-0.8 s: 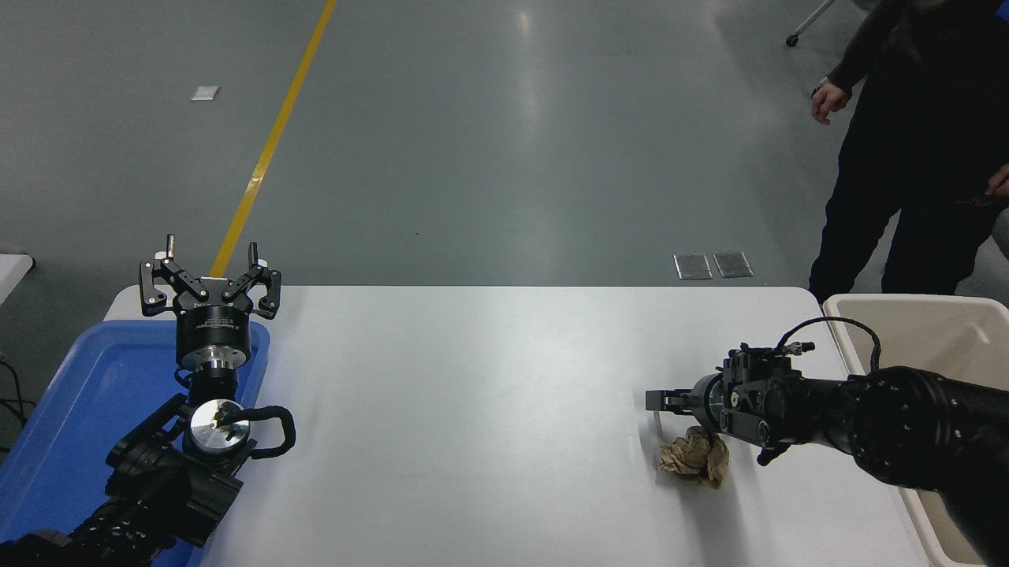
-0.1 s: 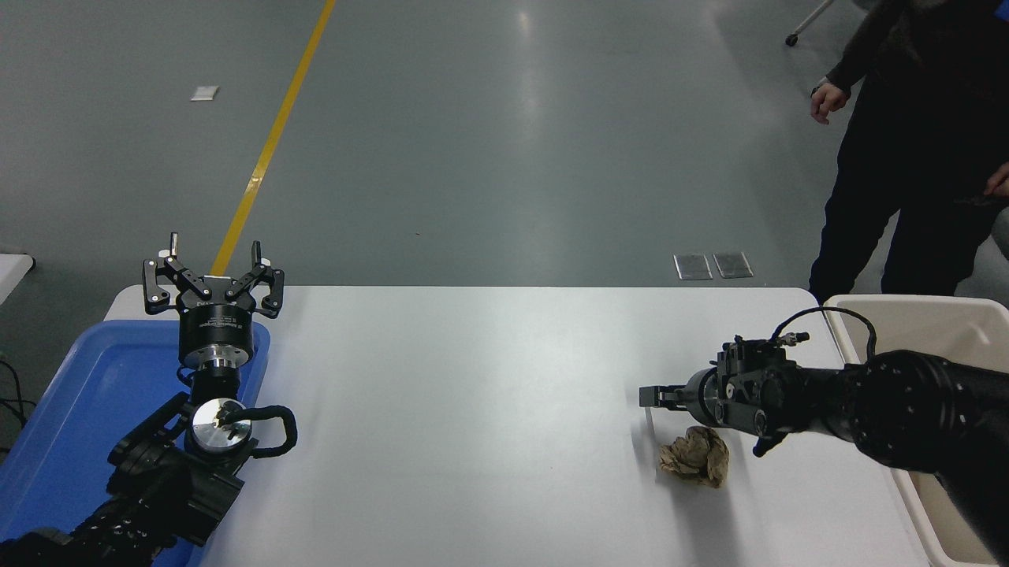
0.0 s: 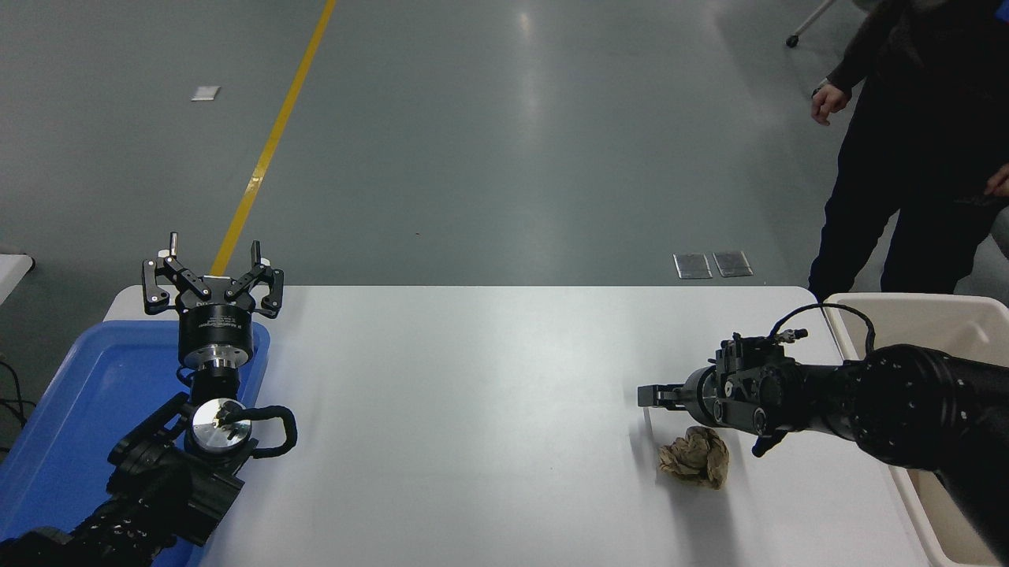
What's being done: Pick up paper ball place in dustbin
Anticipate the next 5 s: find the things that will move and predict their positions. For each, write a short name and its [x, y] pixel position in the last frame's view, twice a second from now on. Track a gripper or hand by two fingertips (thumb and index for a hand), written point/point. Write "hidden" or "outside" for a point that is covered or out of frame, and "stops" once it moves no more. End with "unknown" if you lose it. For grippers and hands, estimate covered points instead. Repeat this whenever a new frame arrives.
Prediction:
crumpled brown paper ball: [695, 457] [695, 457] [695, 457] [695, 457] [695, 457] [695, 457] [693, 459] [699, 456] [734, 434] [774, 366] [809, 271]
robot's right gripper: [649, 392]/[706, 395] [638, 362]/[701, 369] [704, 319]/[780, 339] [722, 324]/[808, 336] [727, 399]/[805, 396] [672, 445]/[736, 441] [661, 447]/[718, 445] [676, 454]/[692, 454] [723, 427]/[723, 427] [765, 363]/[765, 363] [788, 244]/[788, 244]

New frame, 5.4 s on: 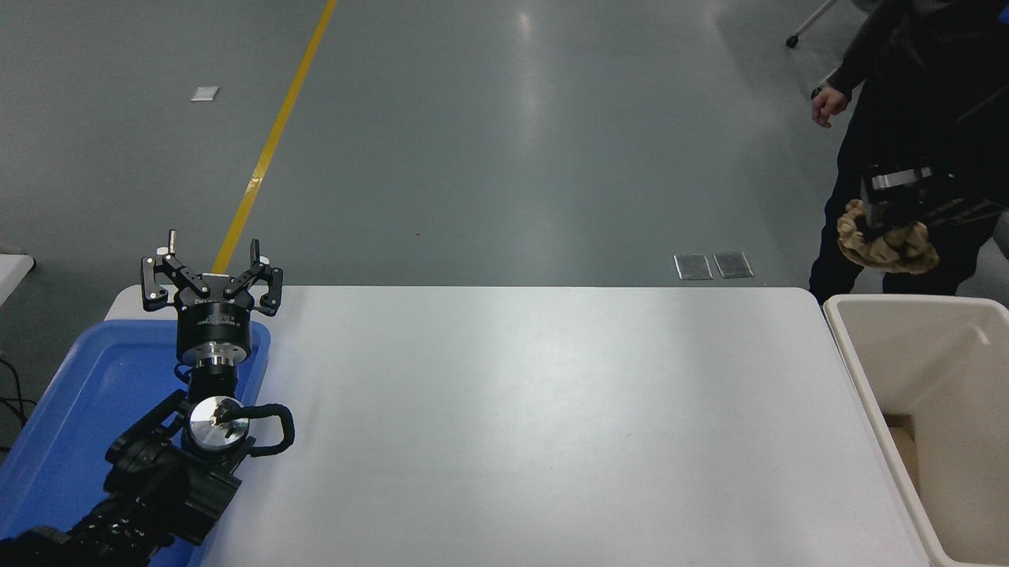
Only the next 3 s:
crumpled brown paper ball: [886, 239] [1004, 261] hidden [959, 403] hidden hidden hidden
human hand on the left: [815, 118]/[828, 126] [815, 120]/[828, 128] [816, 121]/[829, 129] [823, 124]/[836, 132] [839, 135]/[853, 142] [853, 137]/[866, 145] outside
robot's right gripper: [890, 221]/[890, 221] outside [1004, 365]/[1006, 366] [924, 385]/[995, 421] [921, 379]/[992, 414] [822, 333]/[899, 347] [688, 388]/[767, 389]

